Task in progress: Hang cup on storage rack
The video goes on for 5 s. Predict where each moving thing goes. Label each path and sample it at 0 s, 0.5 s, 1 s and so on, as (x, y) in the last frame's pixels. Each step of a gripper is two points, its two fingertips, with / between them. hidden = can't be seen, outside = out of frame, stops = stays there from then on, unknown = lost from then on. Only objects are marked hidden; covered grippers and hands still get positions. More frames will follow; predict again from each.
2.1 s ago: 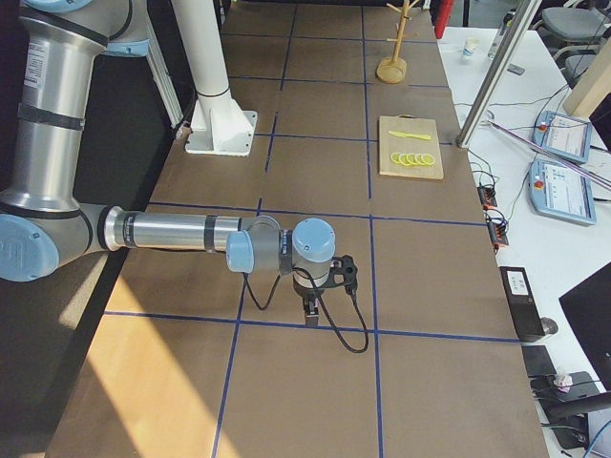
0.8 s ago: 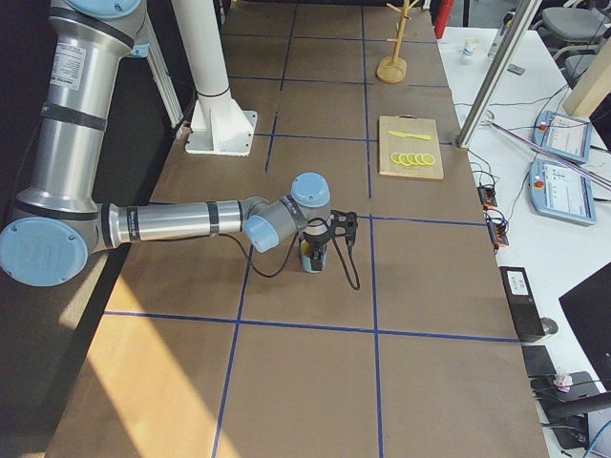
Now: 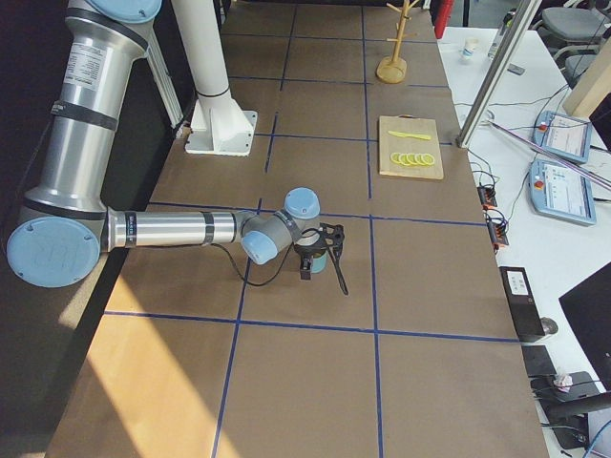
teal cup with yellow interior: (314, 257) (314, 257) (322, 225) (332, 190) (330, 153) (327, 126) stops
robot's left gripper: outside/(323, 6) outside/(323, 6) outside/(323, 6) outside/(323, 6) outside/(323, 6) outside/(323, 6) outside/(323, 6) outside/(323, 6) outside/(323, 5) outside/(331, 3) outside/(335, 1)
robot's right gripper: (310, 252)/(308, 276) (310, 254)/(307, 271) (313, 250)/(313, 251) (328, 199)/(328, 200) (327, 145)/(327, 145) (320, 129)/(320, 130) (320, 128)/(319, 129) (328, 117)/(318, 127) (340, 109)/(329, 123) (362, 138)/(358, 155) (363, 206)/(368, 229)

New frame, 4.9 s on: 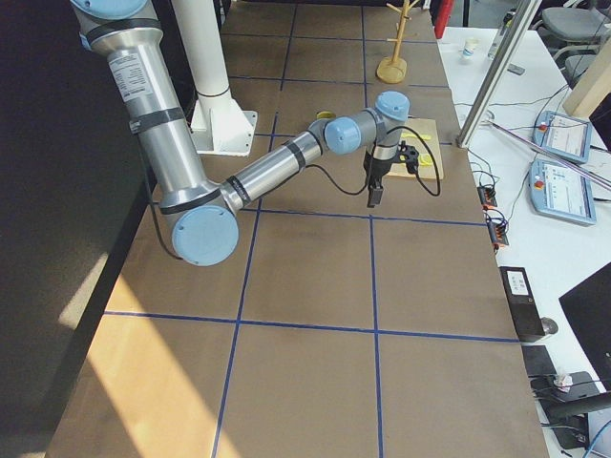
teal cup with yellow interior: (326, 127) (326, 127) (326, 127) (326, 127) (326, 127) (326, 127) (326, 127) (326, 127) (333, 119) (340, 112) (353, 99)
robot's left gripper: outside/(335, 2) outside (351, 10)/(340, 15) (349, 50)/(334, 55) (343, 92)/(326, 96) (331, 113)/(313, 116) (326, 120)/(308, 124) (323, 125)/(307, 130) (318, 129)/(314, 130) (320, 123)/(316, 124) (339, 102)/(338, 102)
robot's right gripper: (367, 186)/(370, 208) (334, 264)/(343, 293) (309, 288)/(316, 320) stops

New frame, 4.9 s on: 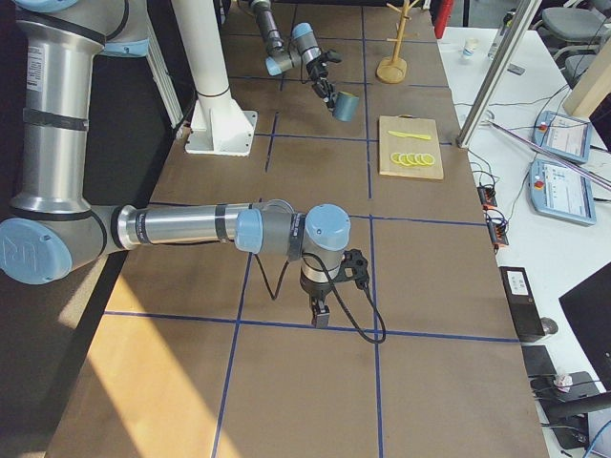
teal cup with yellow interior: (346, 107) (374, 75) (401, 43) (408, 33) (414, 22) (415, 18) (410, 20) (407, 23) stops
robot's left gripper: (332, 110)/(330, 110) (360, 80)/(361, 78) (390, 45)/(393, 40) (406, 23)/(409, 18) (410, 15)/(412, 10) (405, 17)/(408, 12) (401, 18)/(403, 14) (397, 20)/(399, 15) (392, 25)/(400, 10) (382, 22)/(392, 2) (362, 17)/outside

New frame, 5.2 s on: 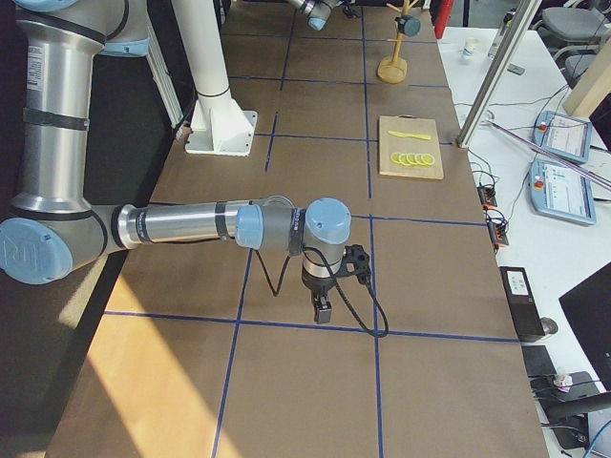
robot's left gripper: (355, 21)/(360, 1) (350, 27)/(346, 20) (360, 20)/(351, 24) (364, 7)/(355, 16) (353, 3)/(347, 13) outside/(335, 7) outside/(326, 6) stops

